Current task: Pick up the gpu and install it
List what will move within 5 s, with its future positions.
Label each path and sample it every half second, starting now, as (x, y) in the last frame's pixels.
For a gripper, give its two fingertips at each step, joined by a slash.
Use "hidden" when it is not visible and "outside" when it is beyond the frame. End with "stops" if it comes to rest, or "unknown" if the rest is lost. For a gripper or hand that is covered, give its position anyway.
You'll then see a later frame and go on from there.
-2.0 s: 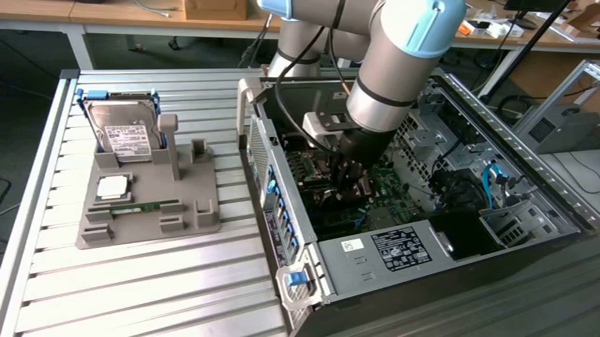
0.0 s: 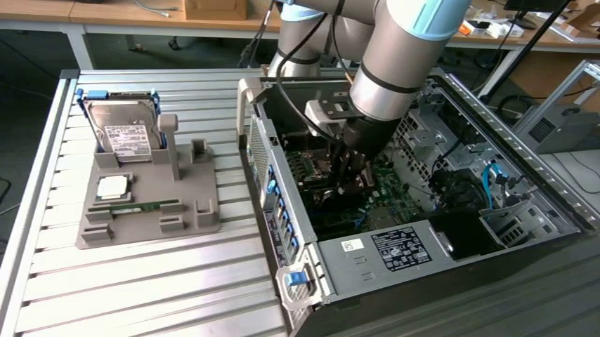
gripper: (331, 183)/(336, 195) (334, 177)/(336, 180) (342, 177)/(342, 177) (353, 176)/(354, 176) (365, 175)/(365, 175) (367, 175)/(367, 175) (367, 175)/(367, 175) (367, 175)/(367, 175) (365, 175)/(365, 175) (350, 178)/(350, 178) (333, 182)/(333, 182)

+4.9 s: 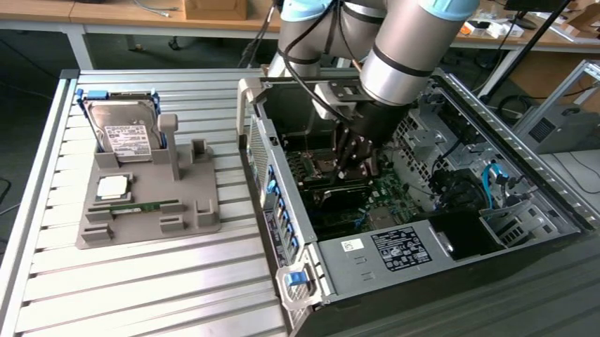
gripper: (335, 181)/(335, 181) (326, 184)/(326, 184) (320, 187)/(320, 187) (317, 188)/(317, 188) (316, 188)/(316, 188) (315, 189)/(315, 189) (314, 190)/(314, 190) stops

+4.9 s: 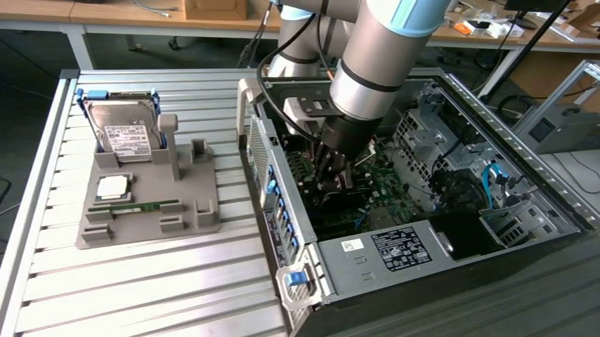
gripper: (313, 194)/(313, 194) (312, 195)/(312, 195) (313, 194)/(313, 194) (314, 190)/(315, 190) (314, 187)/(314, 187) (309, 187)/(309, 187) (301, 188)/(301, 188) (291, 190)/(291, 190) (291, 190)/(291, 191) (296, 190)/(296, 190) (300, 190)/(300, 190)

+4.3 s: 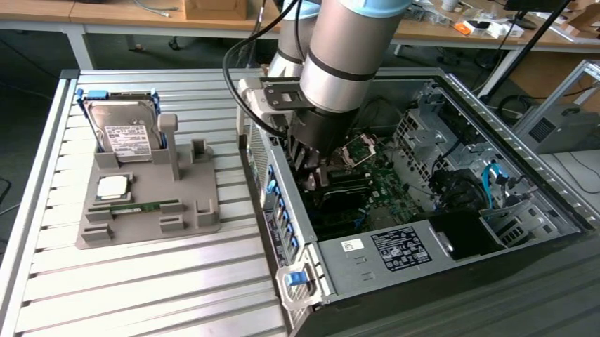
gripper: (293, 190)/(293, 190) (298, 190)/(298, 190) (303, 190)/(303, 190) (307, 190)/(307, 190) (311, 190)/(311, 190) (315, 190)/(315, 190) stops

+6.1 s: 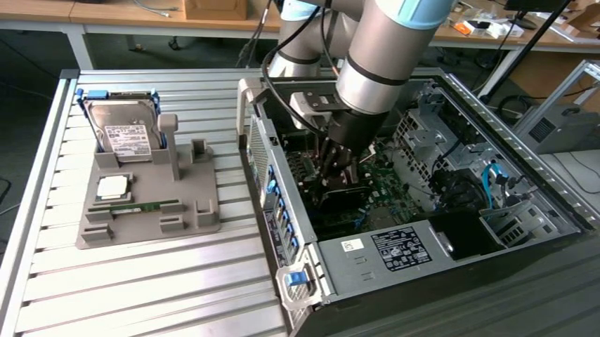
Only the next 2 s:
gripper: (320, 187)/(320, 187) (323, 184)/(323, 184) (333, 182)/(333, 182) (351, 180)/(351, 180) (363, 178)/(363, 178)

